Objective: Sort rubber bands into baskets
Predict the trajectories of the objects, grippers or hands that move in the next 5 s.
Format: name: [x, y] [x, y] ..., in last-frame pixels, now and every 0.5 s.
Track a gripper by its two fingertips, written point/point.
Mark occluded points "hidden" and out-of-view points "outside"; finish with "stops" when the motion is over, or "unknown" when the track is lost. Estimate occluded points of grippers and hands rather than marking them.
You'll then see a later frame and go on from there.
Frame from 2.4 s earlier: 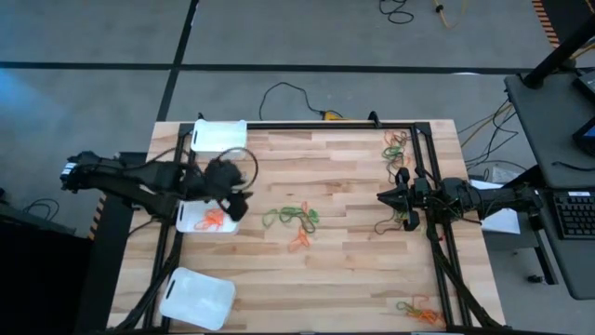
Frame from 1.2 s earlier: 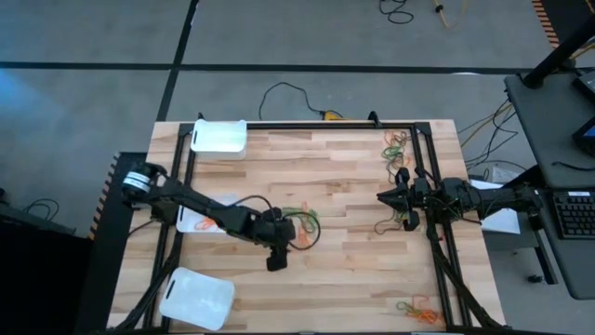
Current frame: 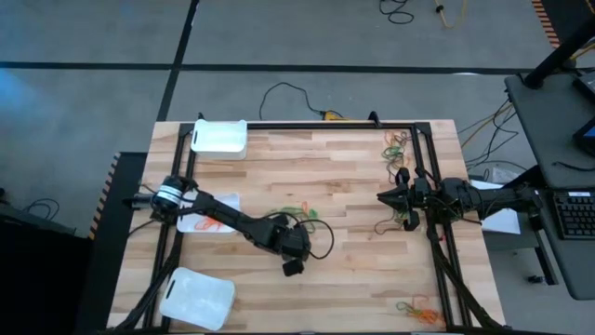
robot's left gripper: [290, 246]/[290, 247] [279, 244]/[279, 244] [229, 216]/[229, 216] [212, 214]/[212, 214] [209, 208]/[215, 213] [234, 188]/[245, 198] [287, 203]/[292, 220] [296, 243]/[296, 258] [304, 248]/[303, 257] [300, 240]/[301, 247] [302, 242]/[303, 244]

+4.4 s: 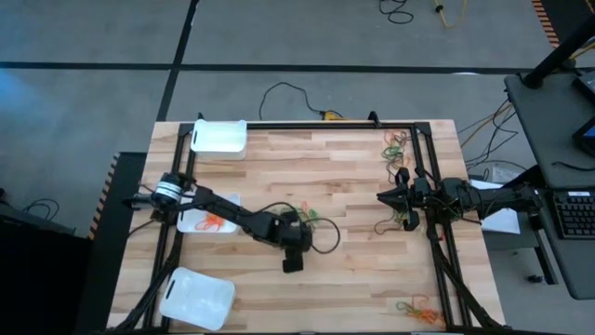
robot's left gripper: [301, 242]/[302, 248] [302, 241]/[303, 245] [303, 247]/[303, 247] [289, 236]/[289, 236] [227, 202]/[227, 202] [220, 213]/[220, 213] [217, 207]/[223, 213] [253, 203]/[263, 213] [256, 212]/[265, 222] [260, 217]/[266, 222] [266, 219]/[266, 219]

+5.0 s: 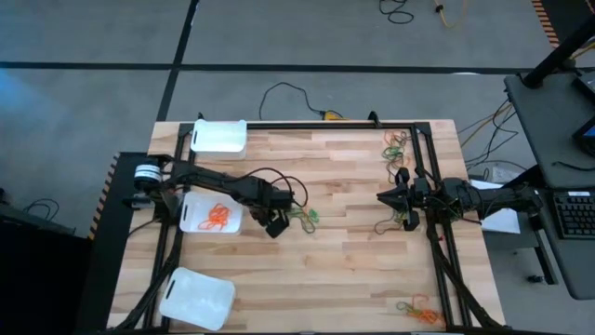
robot's left gripper: [266, 219]/[266, 219] [260, 190]/[260, 190] [225, 139]/[225, 139] [212, 136]/[212, 136] [216, 140]/[216, 140] [216, 143]/[216, 143] [210, 134]/[216, 139] [255, 141]/[261, 147] [290, 169]/[295, 178] [298, 205]/[300, 216] [295, 212]/[297, 220]

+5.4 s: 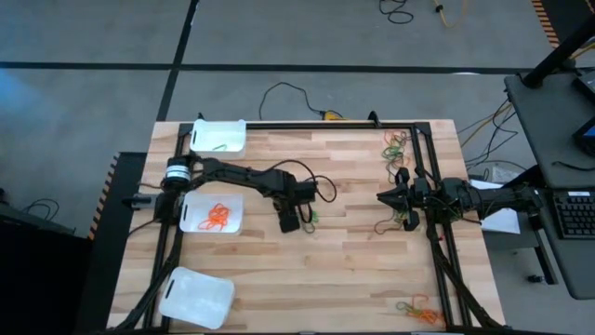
robot's left gripper: [286, 207]/[287, 212] [285, 197]/[285, 197] [286, 192]/[286, 192] [278, 199]/[281, 203] [280, 200]/[281, 201] [287, 165]/[287, 165] [250, 123]/[250, 123] [220, 136]/[220, 136] [221, 141]/[221, 141] [224, 143]/[224, 143] [215, 139]/[223, 144]

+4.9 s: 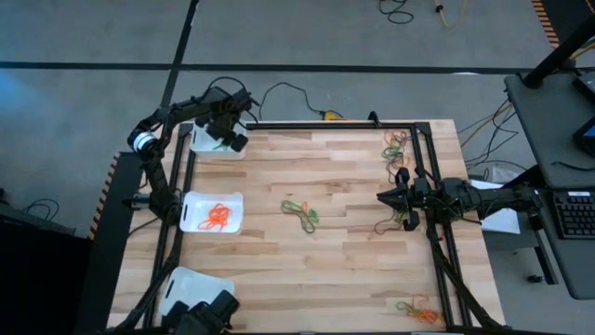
green rubber band: [293, 208] [293, 208] [293, 208] hidden hidden hidden hidden [215, 131] [215, 137] [215, 144] [216, 147]
robot's left gripper: [217, 141]/[223, 144] [244, 139]/[254, 148] [278, 179]/[287, 189] [276, 198]/[285, 206] [278, 200]/[286, 208] [285, 204]/[285, 204] [267, 171]/[267, 171] [224, 126]/[224, 126] [211, 135]/[211, 135] [206, 132]/[210, 134] [204, 127]/[217, 134]

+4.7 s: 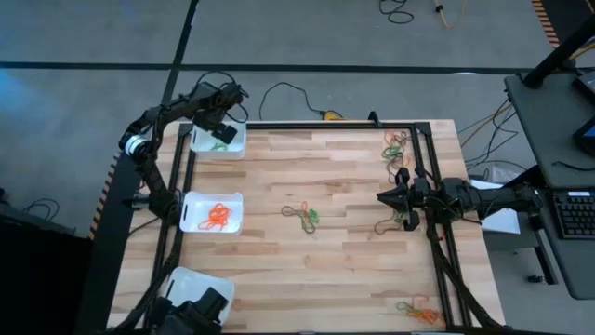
green rubber band: [313, 216] [313, 216] [313, 216] [313, 216] hidden hidden hidden hidden hidden hidden [218, 140]
robot's left gripper: [203, 129]/[211, 134] [210, 130]/[223, 137] [247, 151]/[256, 162] [299, 197]/[305, 211] [318, 209]/[322, 222] [318, 211]/[321, 224] [313, 211]/[317, 224] [313, 204]/[313, 205] [291, 149]/[291, 149] [223, 118]/[223, 118] [222, 137]/[222, 137]

